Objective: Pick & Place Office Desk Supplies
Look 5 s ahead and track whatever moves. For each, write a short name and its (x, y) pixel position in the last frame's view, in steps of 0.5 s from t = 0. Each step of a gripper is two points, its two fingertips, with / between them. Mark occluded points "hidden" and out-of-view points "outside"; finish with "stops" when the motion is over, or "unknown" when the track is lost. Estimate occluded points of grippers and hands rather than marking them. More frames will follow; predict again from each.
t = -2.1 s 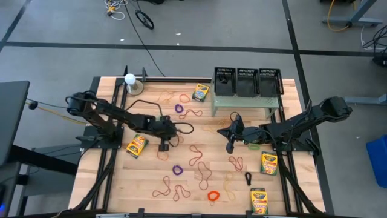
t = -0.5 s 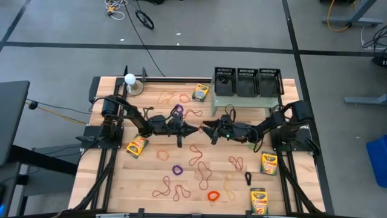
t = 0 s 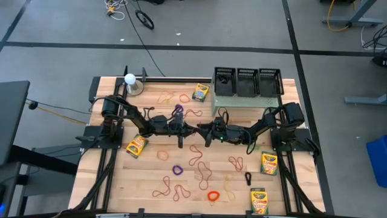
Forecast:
red rubber band: (198, 129) (198, 129) (209, 120) (237, 93) (254, 76) hidden hidden hidden (271, 86) stops
robot's left gripper: (198, 130)/(198, 130) (198, 133)/(198, 136) (190, 131)/(190, 137) (193, 130)/(193, 136) (197, 128)/(197, 134) (200, 126)/(200, 132) stops
robot's right gripper: (195, 128)/(197, 125) (196, 128)/(196, 127) (206, 119)/(206, 119) (243, 85)/(243, 85) (268, 72)/(268, 72) (270, 75)/(270, 75) (271, 78)/(272, 78) (271, 78)/(276, 76) (271, 82)/(272, 82) (254, 111)/(254, 111) (247, 152)/(247, 151)

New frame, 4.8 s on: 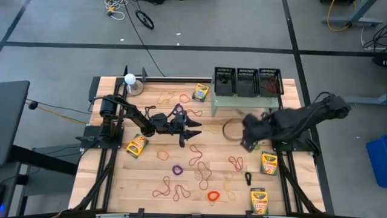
yellow crayon box: (259, 202) (259, 202) (259, 202) (259, 202) (259, 202) (257, 202) (253, 201) hidden (231, 137) stops
robot's right gripper: (248, 134)/(248, 134) (248, 176)/(249, 176) (250, 194)/(251, 190) (258, 197)/(258, 191) (259, 197)/(259, 191) (259, 195)/(259, 194) (255, 195)/(255, 195) (244, 150)/(244, 150) (234, 130)/(234, 130) (232, 136)/(232, 135) (229, 144)/(230, 140)

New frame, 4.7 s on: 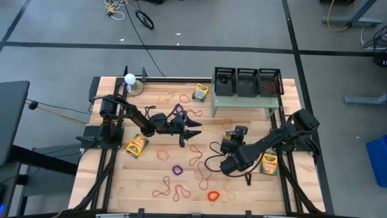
robot's right gripper: (232, 138)/(232, 136) (230, 148)/(231, 143) (223, 155)/(225, 147) (229, 147)/(230, 144) (231, 146)/(231, 146) (226, 146)/(226, 146) (225, 146)/(225, 146) (224, 148)/(224, 148) (225, 145)/(225, 144) (225, 144)/(226, 142) (225, 145)/(228, 140)

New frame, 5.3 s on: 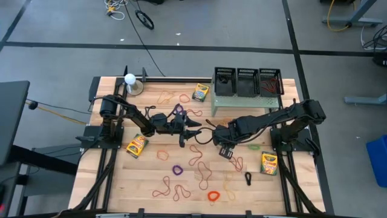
robot's right gripper: (227, 142)/(227, 142) (227, 140)/(227, 140) (226, 141)/(226, 141) (224, 143)/(224, 143) (226, 144)/(226, 144) (224, 148)/(224, 148) (222, 152)/(222, 152) (223, 149)/(223, 149) (222, 149)/(223, 146) (222, 150)/(224, 145) (222, 148)/(225, 142)

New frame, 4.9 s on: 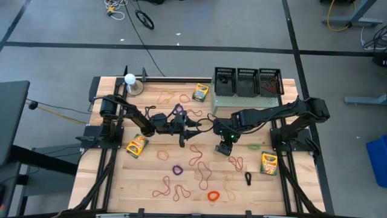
yellow crayon box: (223, 147) (223, 147) (223, 147) (223, 147) (223, 147) (222, 149) (222, 150) (222, 150) (221, 150) (227, 122) (233, 94)
robot's left gripper: (202, 125)/(201, 132) (202, 129)/(201, 135) (201, 138)/(200, 143) (210, 144)/(209, 153) (218, 147)/(217, 154) (217, 150)/(217, 154) (218, 150)/(217, 154) (218, 149)/(217, 154) (214, 147)/(213, 153) (202, 132)/(201, 141) (189, 119)/(189, 124)
robot's right gripper: (222, 149)/(225, 142) (222, 149)/(225, 142) (222, 148)/(225, 142) (222, 148)/(225, 141) (222, 148)/(224, 141) (221, 145)/(224, 137) (220, 154)/(223, 143) (220, 155)/(222, 149) (221, 154)/(222, 150) (223, 144)/(223, 139) (232, 100)/(233, 95)

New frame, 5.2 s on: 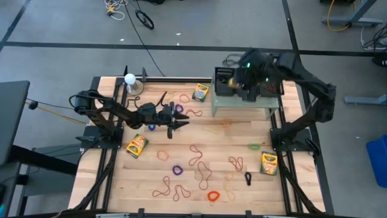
yellow crayon box: (236, 83) (249, 69) (247, 72) (246, 75) (246, 75) stops
robot's right gripper: (240, 84)/(240, 80) (252, 71)/(253, 67) (250, 74)/(251, 70) (249, 76)/(250, 72) (249, 74)/(250, 67) (248, 72)/(249, 65) (248, 70)/(249, 66) (246, 70)/(246, 67) (247, 70)/(248, 67) (247, 73)/(247, 66) (245, 70)/(246, 63)

